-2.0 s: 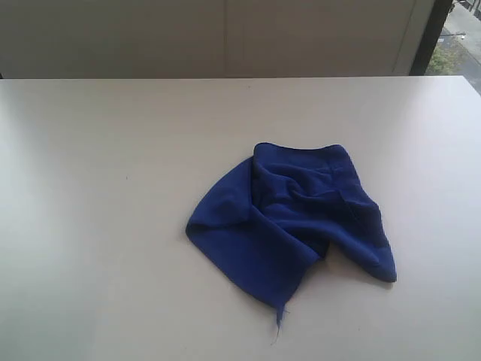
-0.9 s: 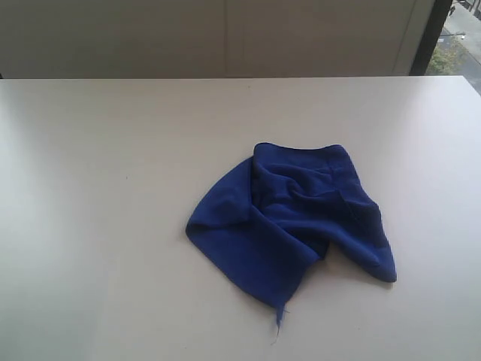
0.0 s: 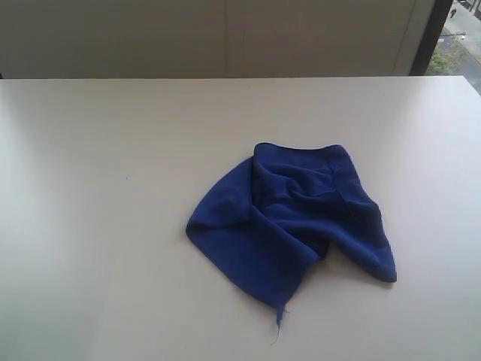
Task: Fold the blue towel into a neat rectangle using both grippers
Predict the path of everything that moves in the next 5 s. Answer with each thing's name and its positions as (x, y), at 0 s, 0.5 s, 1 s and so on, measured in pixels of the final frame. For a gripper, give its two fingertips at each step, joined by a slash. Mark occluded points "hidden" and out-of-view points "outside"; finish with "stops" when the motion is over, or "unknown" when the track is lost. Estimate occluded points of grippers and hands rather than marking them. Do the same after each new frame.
robot's right gripper: outside outside (396, 135)/(396, 135) (339, 142)/(340, 142) (324, 146)/(335, 147) (318, 147)/(329, 148) (315, 154)/(331, 155) (324, 145)/(324, 145) (317, 145)/(331, 145) (318, 157)/(327, 157) (324, 133)/(325, 133)

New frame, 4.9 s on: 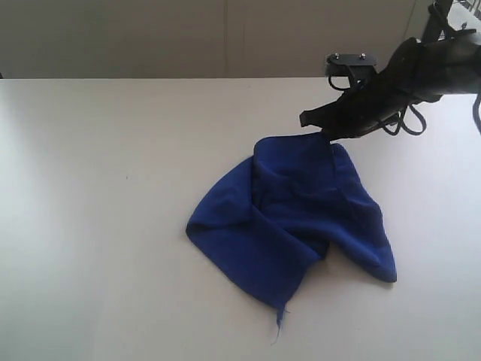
robot's left gripper: outside outside outside outside outside outside outside outside (85, 210)/(88, 211) (179, 180)/(181, 181) (239, 195)/(241, 196)
robot's right gripper: (324, 137)/(325, 137) (328, 127)/(329, 127) (331, 139)/(332, 139) (332, 134)/(332, 134) (331, 134)/(332, 134) (331, 133)/(332, 133) (331, 137)/(332, 137) stops

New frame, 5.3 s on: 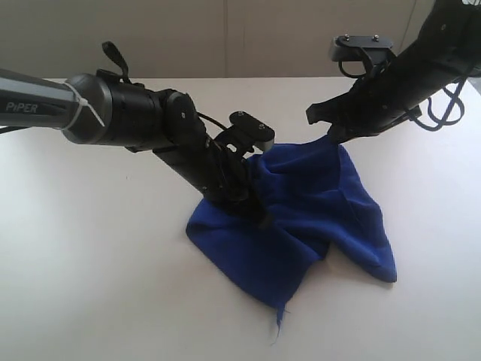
blue towel: (292, 218) (292, 218) (292, 217) (292, 214) (288, 196) (279, 159) (250, 171) (243, 199) (240, 215) (237, 208) (241, 186)
robot's left gripper: (256, 213)/(259, 215) (244, 200)/(259, 215) (249, 210)/(252, 213) (245, 172)/(247, 174) (198, 115)/(200, 117) (142, 92)/(146, 94) outside (65, 72)/(69, 74) (101, 141)/(105, 142) (81, 110)/(85, 111) (3, 97)/(8, 99)
robot's right gripper: (331, 139)/(332, 139) (331, 137)/(332, 137) (331, 134)/(332, 134) (331, 134)/(332, 134) (352, 73)/(353, 72) outside outside outside (367, 84)/(367, 83) (385, 35)/(386, 34) outside

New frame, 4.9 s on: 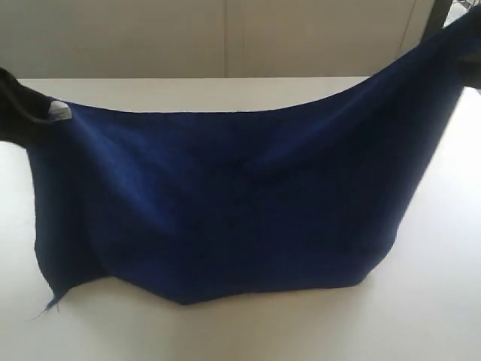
blue towel: (242, 180) (238, 207) (233, 233) (231, 251) (236, 230) (240, 217) (240, 217) (243, 209) stops
robot's left gripper: (29, 98)/(34, 99) outside (67, 160)/(71, 161) (67, 142)/(71, 142) (62, 154)/(66, 154) (63, 144)/(66, 144) (70, 146)/(73, 145) (77, 147)/(80, 147) (69, 142)/(94, 142) (47, 126)/(77, 131) (30, 94)/(50, 96)
robot's right gripper: outside outside (396, 137)/(397, 137) (397, 114)/(398, 114) (406, 127)/(407, 127) (411, 126)/(411, 126) (408, 129)/(408, 129) (414, 127)/(415, 127) (415, 128)/(416, 128) (415, 129)/(416, 129) (409, 126)/(424, 126)

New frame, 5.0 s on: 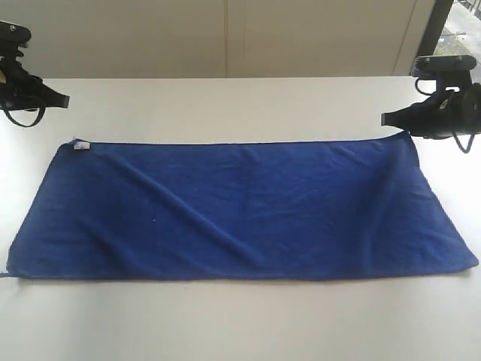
robot's left gripper: (30, 94)/(50, 96) (77, 140)/(80, 141) (76, 172)/(78, 173) (76, 170)/(79, 170) (66, 163)/(69, 164) (58, 211)/(60, 212) (57, 227)/(59, 228) (57, 228)/(59, 228) (57, 228)/(59, 228) (54, 230)/(56, 231) (56, 226)/(58, 227)
robot's right gripper: (409, 126)/(424, 126) (419, 152)/(419, 152) (423, 193)/(423, 193) (431, 186)/(431, 186) (417, 170)/(417, 170) (409, 171)/(409, 171) (403, 153)/(404, 153) (401, 156)/(401, 156) (400, 155)/(400, 155) stops

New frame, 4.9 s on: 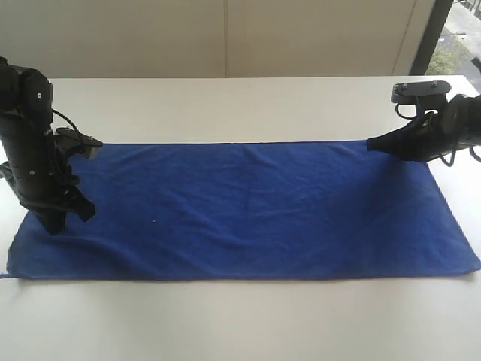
robot's left gripper: (54, 229)/(56, 230) (67, 197)/(69, 198) (56, 217)/(58, 217) (48, 230)/(51, 231) (46, 244)/(48, 245) (41, 253)/(44, 254) (30, 260)/(32, 261) (61, 214)/(64, 215) (1, 177)/(3, 177) outside outside
robot's right gripper: (400, 153)/(400, 153) (404, 137)/(404, 137) (406, 132)/(406, 132) (406, 135)/(406, 135) (405, 136)/(406, 136) (405, 138)/(405, 138) (405, 138)/(405, 138) (406, 122)/(406, 122) (451, 111)/(451, 111) (466, 142)/(466, 142) (448, 167)/(452, 168)

